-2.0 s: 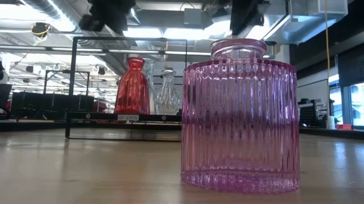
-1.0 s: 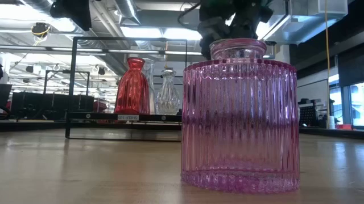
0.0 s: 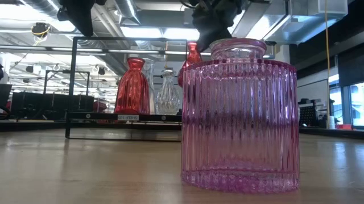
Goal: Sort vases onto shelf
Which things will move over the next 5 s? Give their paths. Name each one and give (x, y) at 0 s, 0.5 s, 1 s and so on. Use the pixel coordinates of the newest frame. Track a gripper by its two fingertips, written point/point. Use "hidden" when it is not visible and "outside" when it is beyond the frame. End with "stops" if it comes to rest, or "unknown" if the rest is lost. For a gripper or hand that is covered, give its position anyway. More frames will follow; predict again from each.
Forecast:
round red vase: (192, 66) (177, 77) (167, 84) (165, 87) stops
robot's right gripper: (197, 47)/(197, 47) (175, 53)/(175, 53) (169, 60)/(169, 60) (167, 67)/(168, 69) (163, 55)/(167, 61) (207, 41)/(211, 46) (216, 29)/(219, 35) (231, 31)/(232, 32) (227, 35)/(228, 35) (223, 55)/(223, 55) (232, 58)/(232, 58)

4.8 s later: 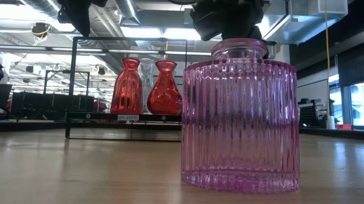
clear glass vase: hidden hidden hidden hidden hidden hidden hidden (207, 23) (193, 17) (179, 11) (174, 9)
robot's left gripper: (88, 37)/(89, 35) (88, 37)/(89, 34) (88, 37)/(89, 34) (91, 36)/(92, 34) (91, 36)/(93, 34) (93, 35)/(95, 33) (123, 1)/outside outside (186, 2)/outside (195, 11)/outside (196, 10)/outside
robot's right gripper: (226, 60)/(226, 60) (226, 57)/(226, 57) (221, 40)/(225, 49) (228, 47)/(234, 55) (229, 64)/(231, 67) (221, 36)/(221, 36) (226, 2)/(226, 2) (220, 1)/(220, 1) outside outside outside

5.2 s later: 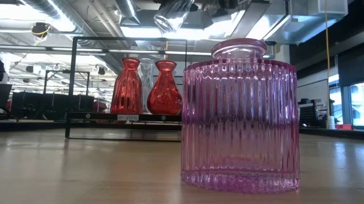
clear glass vase: (174, 9) (166, 30) (131, 36) (103, 44) (106, 62) (109, 80) (113, 87) (114, 87) stops
robot's left gripper: (197, 8)/outside (185, 27)/(188, 18) (152, 1)/outside (117, 31)/(120, 25) (119, 62)/(122, 58) (123, 78)/(128, 75) (126, 81)/(132, 79) (127, 85)/(133, 83) (128, 84)/(135, 81) (129, 82)/(136, 79) (131, 82)/(137, 78)

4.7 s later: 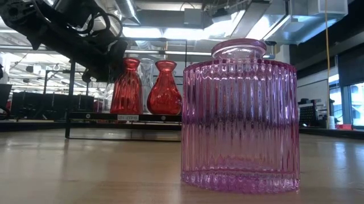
robot's left gripper: (129, 82)/(136, 79) (131, 82)/(137, 78) (131, 80)/(139, 75) (129, 72)/(138, 65) (126, 55)/(134, 46) (106, 76)/(112, 72) (98, 96)/(101, 95) (108, 89)/(108, 89) (111, 87)/(111, 87) (101, 81)/(101, 81) outside

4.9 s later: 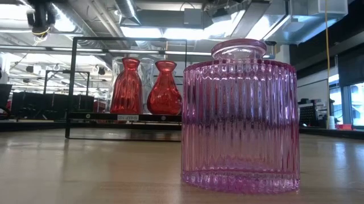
tapered pink vase: hidden hidden hidden hidden hidden hidden hidden (40, 43) (63, 63) (98, 86) (127, 86)
robot's left gripper: (68, 3)/(68, 3) outside outside outside outside outside outside outside (70, 39)/(70, 38) (97, 68)/(97, 67) (135, 62)/(135, 62)
robot's right gripper: outside (216, 0)/(218, 5) (221, 4)/(222, 8) (222, 4)/(223, 8) (222, 4)/(223, 8) (222, 4)/(223, 8) (222, 4)/(223, 8) (219, 2)/(220, 6) outside/(220, 4) outside outside

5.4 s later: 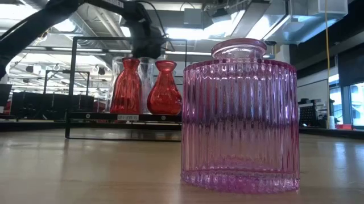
robot's left gripper: (146, 75)/(146, 74) (150, 76)/(150, 76) (150, 76)/(151, 75) (151, 76)/(152, 74) (152, 77)/(153, 75) (148, 67)/(149, 66) (154, 65)/(154, 65) (156, 63)/(156, 63) (154, 66)/(154, 66) (143, 78)/(143, 78) (152, 82)/(152, 82)

